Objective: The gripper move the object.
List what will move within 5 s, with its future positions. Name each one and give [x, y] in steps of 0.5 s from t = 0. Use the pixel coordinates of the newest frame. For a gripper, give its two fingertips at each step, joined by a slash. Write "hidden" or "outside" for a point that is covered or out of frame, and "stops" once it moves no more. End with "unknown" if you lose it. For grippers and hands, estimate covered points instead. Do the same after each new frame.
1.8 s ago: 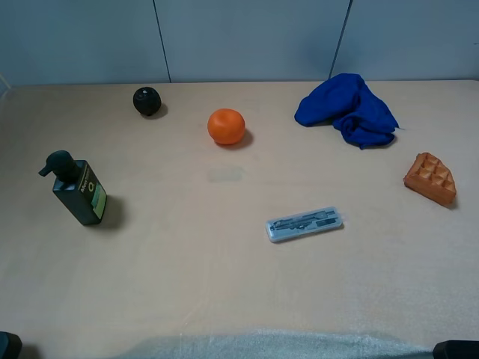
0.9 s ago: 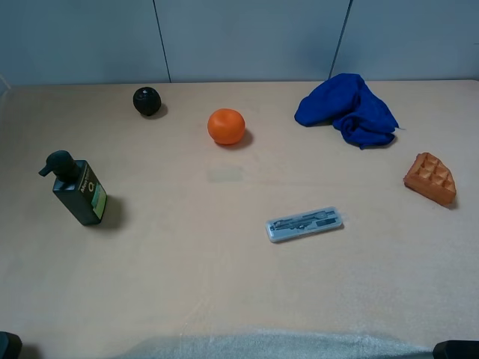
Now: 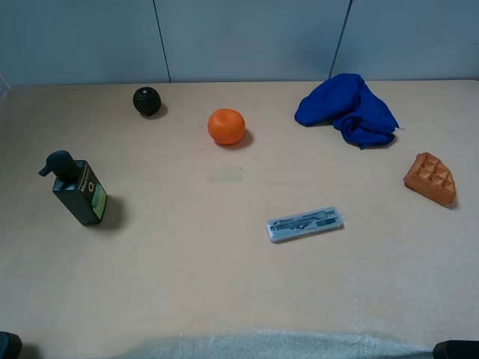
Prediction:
black robot gripper: outside outside [456, 105]/[478, 108] [447, 125]/[478, 130] [433, 148]/[478, 153] [418, 169]/[476, 172] [408, 174]/[465, 177] [405, 172]/[460, 175] [401, 182]/[454, 185] [399, 188]/[450, 190] [404, 188]/[445, 189]

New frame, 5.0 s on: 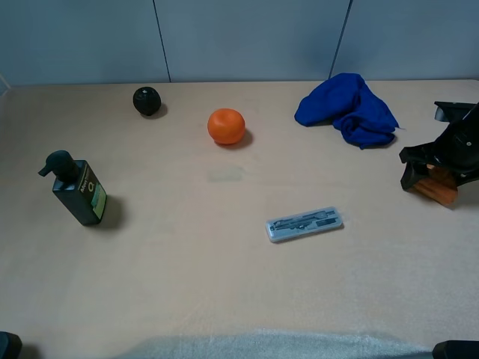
brown waffle wedge: [435, 179] [435, 179] [448, 164] [447, 156] [433, 151] [397, 149] [366, 140] [342, 142] [315, 140] [292, 140] [270, 141]
black robot gripper: [404, 188]/[445, 189] [404, 189]/[445, 190] [414, 173]/[458, 174] [411, 167]/[457, 167] [396, 165]/[442, 161] [361, 166]/[406, 158] [331, 157]/[375, 148] [307, 157]/[350, 149] [283, 155]/[324, 145] [263, 154]/[302, 144] [243, 154]/[280, 144]

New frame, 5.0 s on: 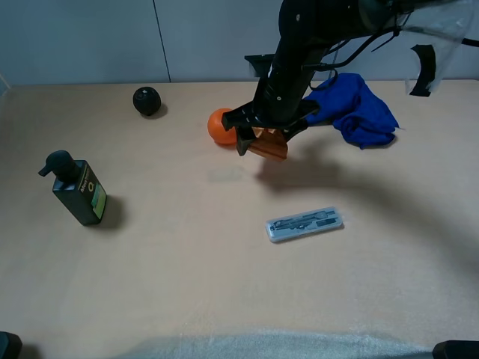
brown waffle wedge: [268, 141] [268, 145] [269, 150] stops
black robot gripper: [241, 154]/[278, 144] [243, 158]/[279, 148] [244, 162]/[280, 153] [241, 163]/[284, 153] [243, 158]/[290, 146] [260, 150]/[309, 134] [281, 143]/[329, 122] [304, 128]/[356, 99] [356, 142]/[416, 113] [410, 155]/[467, 128] [457, 162]/[478, 142]

